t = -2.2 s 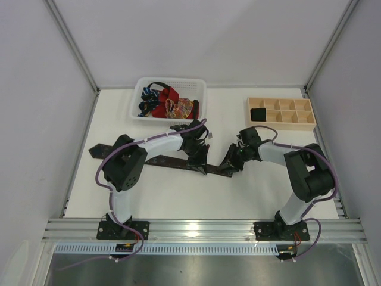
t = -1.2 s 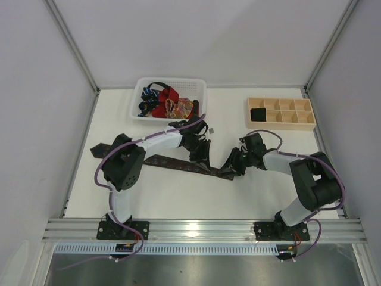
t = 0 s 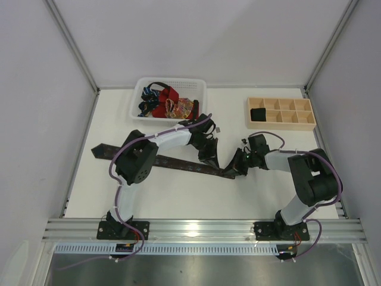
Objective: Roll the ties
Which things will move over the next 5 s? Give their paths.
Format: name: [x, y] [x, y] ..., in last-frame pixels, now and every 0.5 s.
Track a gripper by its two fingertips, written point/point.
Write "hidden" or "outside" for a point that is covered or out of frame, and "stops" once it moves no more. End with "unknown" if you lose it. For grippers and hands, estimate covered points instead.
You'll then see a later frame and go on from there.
dark brown patterned tie: [160, 161] [160, 161] [160, 161] [160, 161] [160, 161] [160, 161] [160, 160] [159, 160] [158, 159] [162, 162] [168, 165]
robot's left gripper: [219, 168]/[219, 168] [221, 171]/[221, 171] [221, 170]/[221, 170] [221, 170]/[221, 170] [223, 168]/[223, 168] [223, 172]/[223, 172] [222, 170]/[222, 170] [221, 170]/[221, 170] [220, 169]/[220, 169] [222, 170]/[222, 170] [236, 188]/[236, 188]
robot's right gripper: [223, 172]/[223, 172] [223, 172]/[223, 172] [224, 170]/[224, 170] [228, 168]/[228, 168] [227, 172]/[227, 172] [229, 167]/[229, 167] [232, 168]/[237, 172] [231, 170]/[236, 174] [227, 170]/[230, 172] [229, 171]/[229, 172] [237, 182]/[238, 183]

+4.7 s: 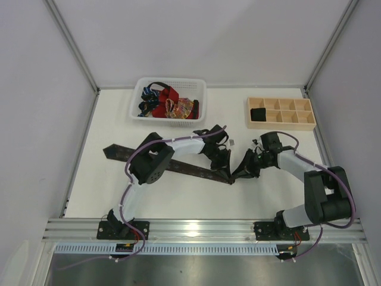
robot's left gripper: [231, 180]/[231, 180] [236, 190]/[236, 190] [234, 190]/[234, 190] [235, 189]/[235, 189] [238, 186]/[238, 186] [230, 184]/[230, 184] [221, 181]/[221, 181] [221, 180]/[221, 180] [218, 180]/[218, 180] [214, 180]/[214, 180] [210, 175]/[210, 175]
robot's right gripper: [233, 175]/[234, 176] [240, 188]/[241, 189] [243, 191]/[245, 192] [243, 187]/[244, 188] [239, 185]/[241, 186] [237, 182]/[239, 183] [234, 178]/[235, 179] [226, 176]/[228, 176] [218, 174]/[226, 178] [214, 172]/[223, 177] [214, 171]/[219, 174]

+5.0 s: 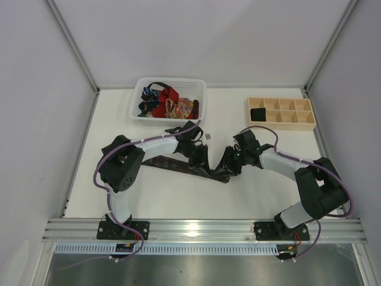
robot's left gripper: [210, 175]/[210, 175] [217, 170]/[218, 170] [221, 172]/[221, 172] [215, 173]/[215, 173] [215, 172]/[216, 172] [217, 172]/[218, 172] stops
robot's right gripper: [215, 171]/[219, 174] [227, 164]/[230, 167] [228, 174]/[233, 178] [224, 174]/[230, 178] [219, 166]/[233, 155] [225, 182]/[233, 166] [223, 184]/[229, 167] [220, 181]/[225, 166] [220, 177]/[223, 167] [220, 176]/[223, 169] [224, 181]/[232, 164]

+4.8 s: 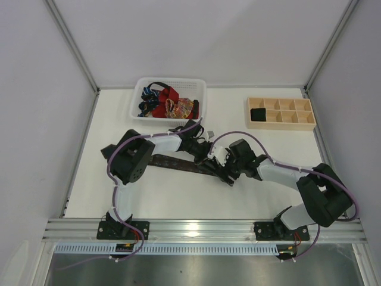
dark brown patterned tie: [161, 161] [161, 161] [162, 161] [162, 161] [162, 161] [162, 161] [162, 161] [162, 161] [167, 162] [175, 164] [180, 168]
robot's left gripper: [216, 171]/[219, 170] [214, 169]/[218, 167] [216, 169]/[219, 168] [220, 165]/[221, 164] [217, 167]/[218, 166] [216, 167]/[217, 167] [215, 168]/[216, 168] [215, 169]/[215, 169] [220, 171]/[221, 171] [232, 178]/[233, 178] [237, 180]/[238, 179]
robot's right gripper: [222, 180]/[228, 166] [225, 168]/[239, 152] [228, 162]/[245, 163] [228, 167]/[238, 174] [225, 168]/[232, 174] [220, 171]/[225, 175] [218, 170]/[223, 175] [219, 170]/[223, 174] [224, 168]/[227, 169] [235, 176]/[238, 177] [239, 184]/[242, 186]

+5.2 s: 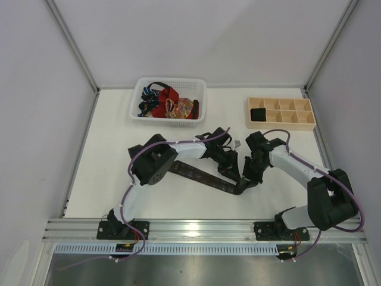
dark brown patterned tie: [182, 169] [176, 166] [173, 165] [173, 165] [173, 165] [172, 165] [170, 163] [167, 161] [163, 159] [158, 157] [158, 157]
robot's left gripper: [240, 182]/[241, 181] [227, 176]/[228, 176] [220, 176]/[221, 176] [218, 176]/[219, 175] [220, 180]/[221, 180] [226, 180]/[228, 180] [221, 180]/[222, 180] [207, 175]/[210, 174] [197, 173]/[200, 173] [193, 167]/[196, 166] [197, 161]/[200, 160]
robot's right gripper: [240, 187]/[243, 188] [236, 179]/[239, 180] [234, 178]/[237, 179] [234, 179]/[237, 180] [232, 177]/[235, 177] [227, 177]/[233, 178] [221, 178]/[225, 178] [217, 177]/[221, 178] [208, 172]/[218, 174] [200, 163]/[210, 166] [206, 145]/[221, 149]

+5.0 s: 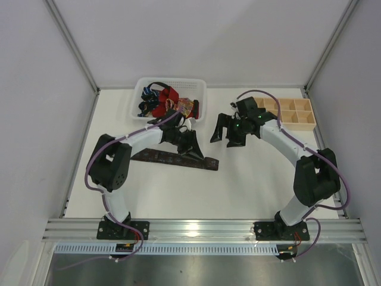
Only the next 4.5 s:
robot's left gripper: [200, 159]/[203, 158] [210, 159]/[212, 158] [207, 159]/[209, 157] [205, 160]/[207, 158] [205, 160]/[207, 159] [202, 162]/[207, 159] [191, 161]/[198, 155] [179, 156]/[186, 149] [177, 157]/[183, 151] [176, 157]/[182, 151]
robot's right gripper: [211, 142]/[227, 146] [218, 152]/[231, 157] [208, 156]/[223, 155] [209, 165]/[218, 150] [207, 174]/[211, 157] [203, 171]/[206, 156] [201, 172]/[203, 156] [204, 173]/[206, 159] [205, 168]/[205, 163] [203, 170]/[208, 153]

